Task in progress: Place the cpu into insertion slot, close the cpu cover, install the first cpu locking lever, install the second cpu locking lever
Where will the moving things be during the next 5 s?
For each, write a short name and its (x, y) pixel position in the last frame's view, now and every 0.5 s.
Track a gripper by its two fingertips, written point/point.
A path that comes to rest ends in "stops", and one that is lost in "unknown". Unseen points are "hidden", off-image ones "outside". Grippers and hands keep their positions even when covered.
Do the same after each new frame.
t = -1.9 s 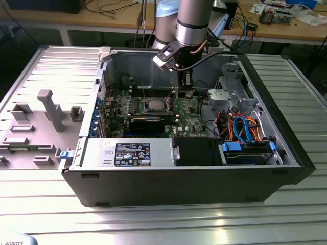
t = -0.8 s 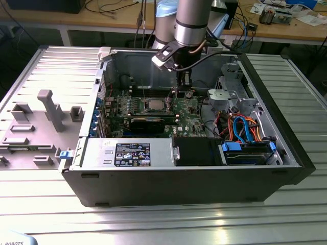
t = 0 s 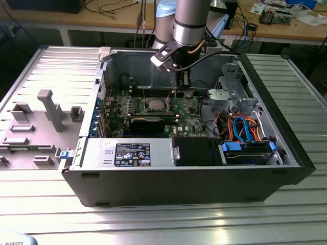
gripper: (179, 96)/(179, 96) (179, 96)/(179, 96) (178, 96)/(178, 96) (178, 96)/(178, 96) (177, 96)/(177, 96) (177, 96)/(177, 96) (176, 96)/(176, 96) (175, 96)/(175, 96) stops

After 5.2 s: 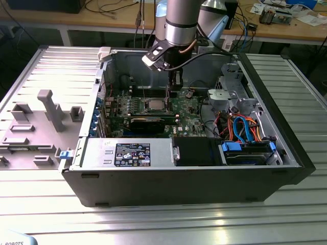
metal CPU socket cover: (167, 97) (163, 99) (160, 102) (156, 104) stops
gripper: (172, 96)/(172, 96) (171, 96)/(171, 96) (170, 96)/(170, 96) (168, 96)/(168, 96) (160, 97)/(160, 97) (155, 97)/(155, 97) (155, 97)/(155, 97) (154, 97)/(154, 97) (152, 99)/(152, 99) (150, 101)/(150, 101) (150, 101)/(150, 101)

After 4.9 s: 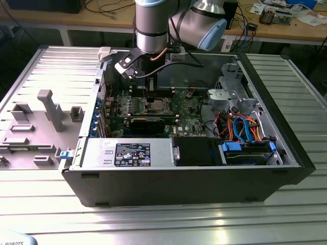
gripper: (150, 101)/(150, 101) (150, 102)/(150, 102) (149, 103)/(149, 102) (149, 104)/(149, 104) (149, 105)/(149, 105) (149, 105)/(149, 105) (149, 106)/(149, 106) (149, 105)/(149, 105) (149, 104)/(149, 104) (154, 104)/(154, 104) (156, 104)/(156, 104)

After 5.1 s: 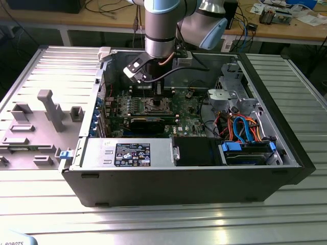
gripper: (156, 104)/(156, 104) (157, 104)/(157, 104) (157, 104)/(157, 104) (157, 104)/(157, 104) (157, 103)/(157, 103) (157, 103)/(157, 103) (157, 102)/(157, 102) (157, 101)/(157, 101) (157, 100)/(157, 99) stops

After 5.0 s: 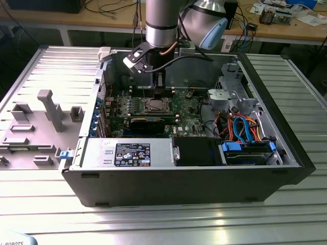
gripper: (157, 98)/(157, 98) (157, 96)/(157, 96) (158, 94)/(158, 94) (158, 88)/(158, 88) stops

